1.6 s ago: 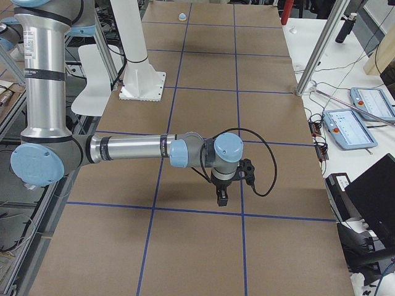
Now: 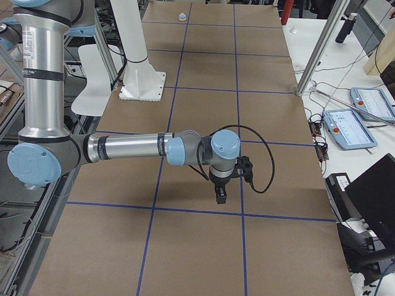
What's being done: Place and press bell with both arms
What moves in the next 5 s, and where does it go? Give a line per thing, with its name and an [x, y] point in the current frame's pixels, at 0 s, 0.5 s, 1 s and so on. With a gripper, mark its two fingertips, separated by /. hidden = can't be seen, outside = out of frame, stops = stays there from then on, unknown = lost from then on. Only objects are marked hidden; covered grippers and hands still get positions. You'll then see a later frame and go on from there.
robot's left gripper: outside/[204, 7] [190, 3]/[197, 11] [180, 9]/[189, 15] [176, 13]/[185, 17] [177, 20]/[186, 22] stops

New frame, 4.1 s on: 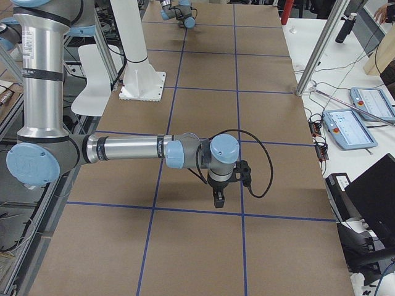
small blue and white bell: hidden hidden hidden hidden hidden hidden hidden hidden hidden [249, 59] [241, 67]
robot's left gripper: [176, 20]/[186, 20] [177, 19]/[186, 20] [176, 19]/[185, 20] [176, 17]/[183, 18] [176, 8]/[182, 10] [191, 5]/[197, 8] [214, 8]/[220, 12] [237, 20]/[242, 25] [252, 34]/[256, 39] [249, 55]/[250, 59] [237, 71]/[235, 74]
robot's right gripper: [214, 182]/[217, 204] [214, 182]/[218, 203] [215, 182]/[218, 203] [215, 181]/[219, 202] [216, 180]/[219, 201] [216, 181]/[219, 202] [216, 181]/[219, 202] [217, 180]/[220, 201] [218, 179]/[222, 200] stops

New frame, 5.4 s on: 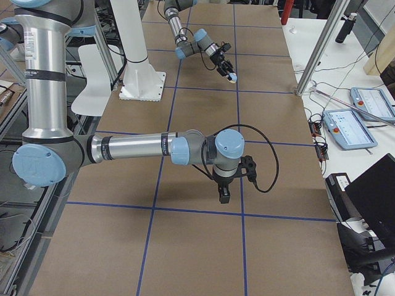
small blue and white bell: [232, 78] [229, 89] [228, 92] [226, 94] [225, 94] [224, 95] [223, 96] [222, 96] hidden hidden hidden
robot's left gripper: [232, 80]/[228, 84] [230, 89]/[225, 93] [228, 93]/[224, 97] [226, 94]/[221, 98] [226, 95]/[221, 98] [226, 94]/[221, 98] [226, 92]/[219, 98] [228, 89]/[220, 93] [237, 80]/[230, 85] [247, 56]/[243, 61] [249, 38]/[245, 42]
robot's right gripper: [219, 178]/[222, 199] [218, 178]/[222, 199] [218, 178]/[222, 199] [218, 178]/[222, 199] [218, 178]/[221, 199] [217, 179]/[221, 200] [217, 179]/[220, 200] [219, 176]/[223, 197] [229, 161]/[235, 180] [238, 131]/[240, 148] [236, 110]/[236, 124]

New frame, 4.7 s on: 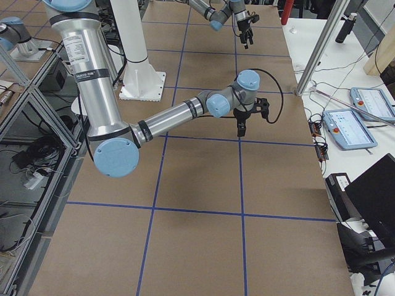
robot's left gripper: [249, 49]/[244, 53] [246, 32]/[243, 37] [238, 19]/[234, 26] [235, 17]/[232, 24] [235, 17]/[231, 24] [235, 17]/[231, 24] [235, 17]/[232, 24] [235, 17]/[231, 24] [236, 17]/[232, 24] [236, 17]/[232, 24] [236, 12]/[232, 19]
robot's right gripper: [238, 122]/[239, 137] [234, 105]/[233, 118] [227, 94]/[226, 106] [227, 86]/[225, 96] [226, 85]/[224, 92] [224, 89]/[224, 89] [223, 92]/[223, 92] [222, 95]/[222, 95] [224, 94]/[224, 94] [228, 86]/[228, 87] [228, 90]/[227, 99]

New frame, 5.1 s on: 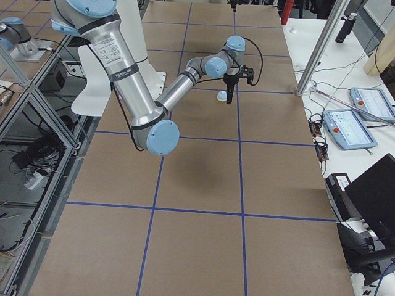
robot's left gripper: [237, 10]/[232, 17] [236, 0]/[232, 7] outside/[231, 3] outside/[226, 6] outside/[223, 3] outside/[220, 2] stops
robot's right gripper: [228, 93]/[228, 103] [223, 118]/[225, 131] [221, 141]/[225, 157] [220, 161]/[222, 180] [212, 179]/[214, 200] [206, 188]/[208, 210] [205, 188]/[206, 210] stops

